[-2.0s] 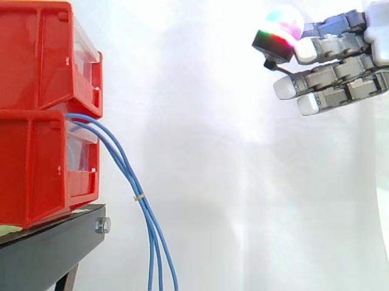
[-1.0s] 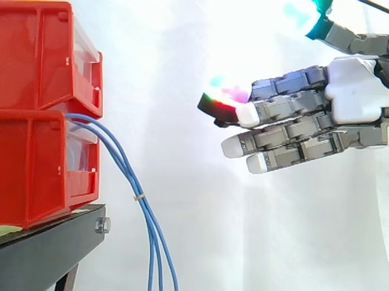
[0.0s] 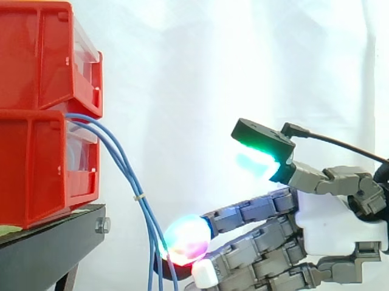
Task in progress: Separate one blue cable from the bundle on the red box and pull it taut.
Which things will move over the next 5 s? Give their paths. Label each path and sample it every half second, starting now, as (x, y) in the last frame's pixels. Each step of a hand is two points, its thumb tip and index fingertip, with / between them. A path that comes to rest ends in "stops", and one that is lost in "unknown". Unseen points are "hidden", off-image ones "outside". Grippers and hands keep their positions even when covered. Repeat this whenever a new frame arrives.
blue cable: (134, 188) (134, 188) (134, 188) (134, 188) (134, 188) (137, 187) (141, 185) (148, 183) (154, 181) (167, 176) (180, 170)
blue cable: (136, 181) (136, 181) (136, 181) (136, 181) (136, 181) (140, 179) (143, 178) (150, 176) (154, 173) (165, 167) (177, 162)
blue cable: (137, 191) (137, 191) (137, 191) (137, 191) (137, 191) (141, 190) (145, 189) (153, 188) (159, 186) (171, 179) (182, 173)
small beige cable tie: (139, 197) (139, 197) (139, 197) (139, 197) (139, 197) (142, 193) (144, 189) (150, 184) (153, 179) (156, 172) hidden
robot hand: (249, 160)/(185, 240) (242, 148)/(173, 226) (230, 154)/(160, 231) (218, 161)/(147, 236) (207, 167)/(135, 241) (203, 170)/(139, 239) (199, 173)/(144, 237) (185, 172)/(137, 219) (176, 167)/(137, 206) (178, 162)/(145, 192) (189, 169)/(160, 186)

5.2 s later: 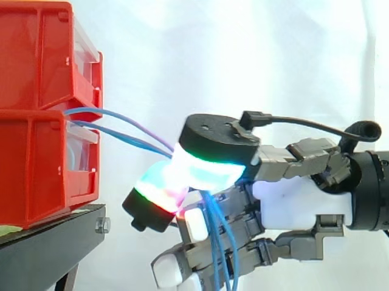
blue cable: (185, 167) (199, 156) (196, 148) (193, 144) (197, 157) (202, 167) (209, 158) (216, 157) (217, 158) (216, 160) (215, 162)
blue cable: (182, 159) (196, 147) (191, 138) (189, 133) (174, 155) (157, 173) (155, 174) (149, 176) stops
blue cable: (187, 171) (202, 156) (198, 149) (195, 144) (199, 158) (204, 170) (211, 160) (220, 157) (219, 159) (219, 162) (219, 166)
small beige cable tie: hidden (181, 141) hidden (181, 131) hidden hidden hidden hidden hidden hidden hidden
robot hand: (193, 171)/(165, 184) (194, 125)/(174, 166) (201, 138)/(172, 154) (203, 133)/(170, 148) (205, 136)/(177, 168) (212, 153)/(186, 183) (217, 141)/(193, 175) (220, 138)/(202, 173) (228, 143)/(202, 173) (226, 140)/(204, 176) (221, 134)/(207, 180)

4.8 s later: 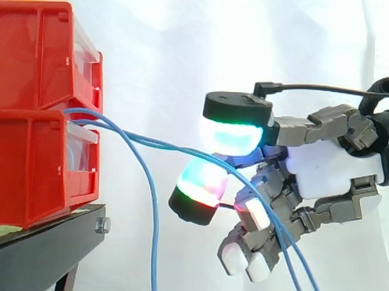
blue cable: (215, 162) (215, 162) (215, 163) (215, 164) (216, 162) (217, 156) (218, 155) (222, 149) (228, 162) (228, 158) (226, 150)
blue cable: (219, 164) (220, 168) (222, 171) (222, 172) (223, 171) (225, 168) (225, 165) (226, 162) (229, 174) (179, 184) (116, 193)
robot hand: (224, 137)/(205, 178) (218, 129)/(208, 183) (219, 130)/(211, 186) (236, 141)/(211, 187) (250, 155)/(211, 186) (257, 171)/(211, 179) (245, 155)/(214, 178) (251, 154)/(213, 169) (249, 148)/(221, 184) (250, 145)/(226, 182) (253, 143)/(229, 174)

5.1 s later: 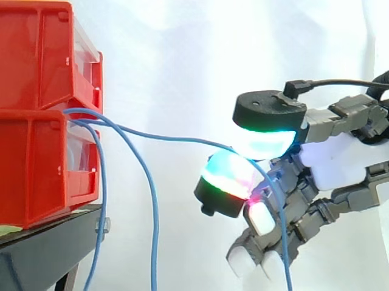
blue cable: (226, 148) (239, 170) (235, 164) (214, 161) (208, 140) (204, 132) stops
blue cable: (103, 195) (125, 197) (104, 195) (109, 195) stops
robot hand: (254, 143)/(230, 172) (292, 171)/(272, 201) (286, 165)/(266, 196) (277, 168)/(253, 197) (269, 145)/(243, 172) (266, 136)/(239, 164) stops

